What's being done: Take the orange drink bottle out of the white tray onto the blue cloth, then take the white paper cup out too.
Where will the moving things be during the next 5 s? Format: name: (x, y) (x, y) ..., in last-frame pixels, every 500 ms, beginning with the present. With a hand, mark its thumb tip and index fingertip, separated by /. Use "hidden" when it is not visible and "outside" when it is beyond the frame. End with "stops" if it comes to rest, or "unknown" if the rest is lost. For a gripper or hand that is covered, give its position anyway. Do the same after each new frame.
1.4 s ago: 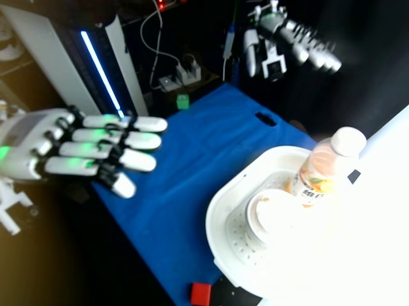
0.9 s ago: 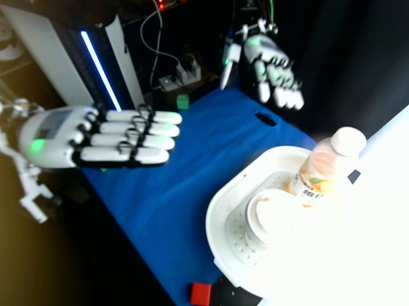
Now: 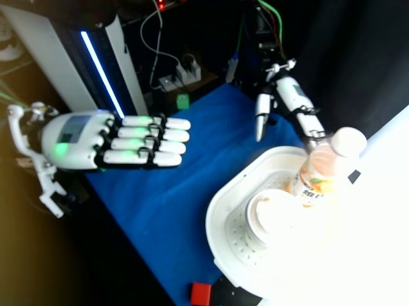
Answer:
orange drink bottle: (323, 170) (324, 171) (326, 172) (328, 173) (330, 174) (330, 174) (328, 175) (325, 176) (323, 178) (321, 180) (316, 175)
white paper cup: (273, 220) (273, 220) (273, 220) (273, 220) (273, 220) (273, 220) (274, 227) (275, 235) stops
white perforated tray: (279, 222) (279, 222) (279, 222) (279, 222) (279, 222) (279, 222) (276, 226) (273, 229) stops
left robot hand: (125, 139)/(190, 124) (126, 140)/(190, 126) (127, 140)/(190, 127) (128, 141)/(190, 129) (129, 142)/(190, 131) (129, 142)/(190, 132) (129, 143)/(190, 132) (129, 144)/(190, 133) (129, 146)/(189, 136) (128, 147)/(188, 137) (128, 148)/(188, 139)
right robot hand: (258, 140)/(315, 156) (269, 146)/(333, 160) (279, 152)/(352, 165) (287, 159)/(361, 173) (293, 168)/(364, 182) (292, 170)/(363, 190) (297, 172)/(353, 192) (300, 172)/(342, 191) (290, 170)/(345, 193) (285, 173)/(344, 194) (290, 173)/(336, 189)

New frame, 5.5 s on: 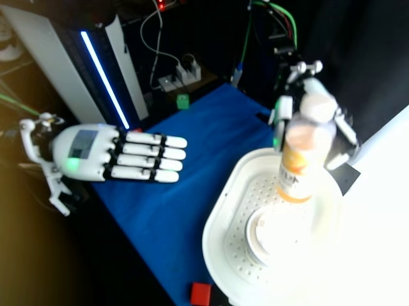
orange drink bottle: (305, 150) (252, 126) (243, 124) (234, 123) (227, 122) stops
left robot hand: (127, 150)/(187, 143) (124, 155)/(183, 151) (123, 156)/(182, 153) (122, 158)/(181, 156) (121, 159)/(180, 157) (121, 159)/(180, 157) (120, 161)/(183, 159) (157, 163)/(231, 157) (227, 188)/(307, 194) (248, 213)/(338, 234) (249, 222)/(333, 245)
right robot hand: (278, 151)/(328, 167) (238, 118)/(269, 138) (231, 116)/(259, 139) (224, 113)/(250, 139) (218, 110)/(244, 137) (213, 100)/(253, 123) (220, 91)/(260, 116) (235, 86)/(264, 118) stops

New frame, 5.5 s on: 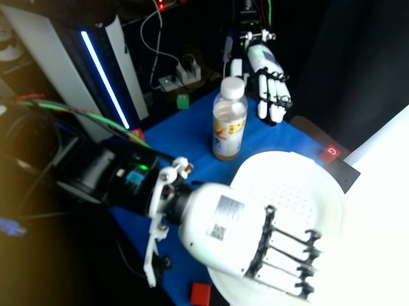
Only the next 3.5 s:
white paper cup: hidden hidden hidden hidden (198, 168) (182, 169) (175, 171) (175, 172)
left robot hand: (248, 226)/(321, 250) (238, 235)/(311, 260) (224, 223)/(297, 245) (196, 187)/(267, 205) (165, 145)/(233, 159) (155, 151)/(209, 156) (149, 150)/(200, 146) (146, 148)/(201, 137)
right robot hand: (235, 88)/(262, 118) (236, 87)/(264, 117) (236, 88)/(265, 117) (239, 88)/(270, 115) (242, 88)/(275, 112) (246, 94)/(281, 107) (248, 95)/(285, 104) (249, 94)/(286, 103)

